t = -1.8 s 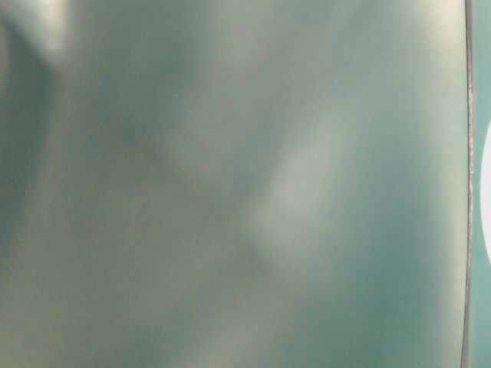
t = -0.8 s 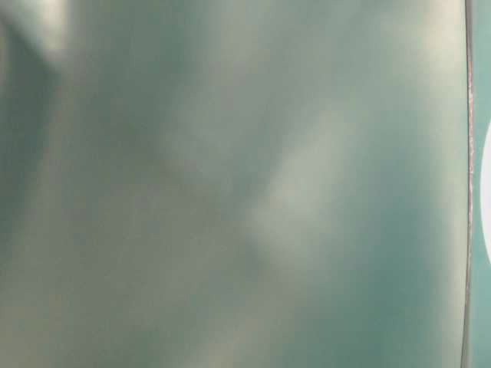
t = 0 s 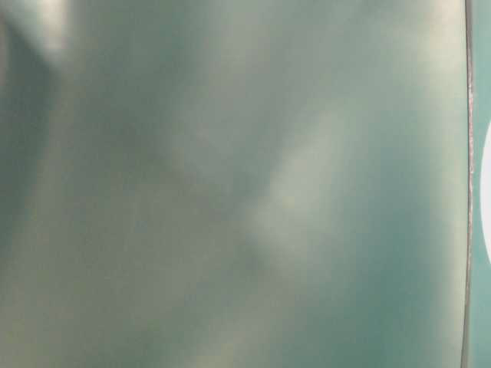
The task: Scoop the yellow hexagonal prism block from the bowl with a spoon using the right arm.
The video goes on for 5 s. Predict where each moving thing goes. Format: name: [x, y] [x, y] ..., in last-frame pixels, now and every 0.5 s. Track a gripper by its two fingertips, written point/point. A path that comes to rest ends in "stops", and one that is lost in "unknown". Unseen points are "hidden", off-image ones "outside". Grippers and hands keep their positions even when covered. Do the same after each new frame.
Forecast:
red plastic spoon: hidden hidden hidden hidden hidden hidden hidden hidden hidden [469, 51] [449, 70]
robot's right gripper: outside outside outside outside outside outside outside outside outside outside [409, 8]/[401, 31]

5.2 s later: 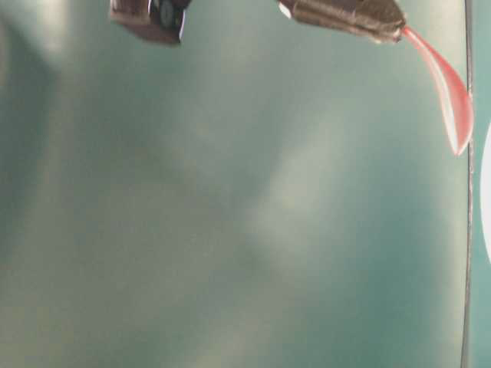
red plastic spoon: [440, 78] [452, 82] [465, 86] [479, 83] [489, 76] hidden hidden hidden hidden [488, 190] [470, 211]
robot's right gripper: [390, 23]/[388, 43] [411, 70]/[407, 84] [438, 74]/[432, 85] [449, 81]/[443, 92] [481, 77]/[472, 91] outside outside/[487, 169] [488, 192]/[474, 194] [484, 200]/[470, 200] [472, 204]/[459, 203] [439, 196]/[429, 194]

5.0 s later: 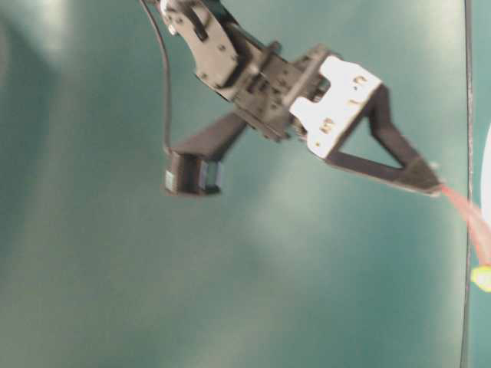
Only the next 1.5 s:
red plastic spoon: [468, 212] [342, 208] [281, 165] [280, 165]
yellow hexagonal prism block: [483, 278] [339, 249] [279, 198] [277, 198]
robot's right gripper: [431, 197]/[421, 194] [304, 169]/[304, 168] [250, 116]/[256, 120] [248, 116]/[256, 119]

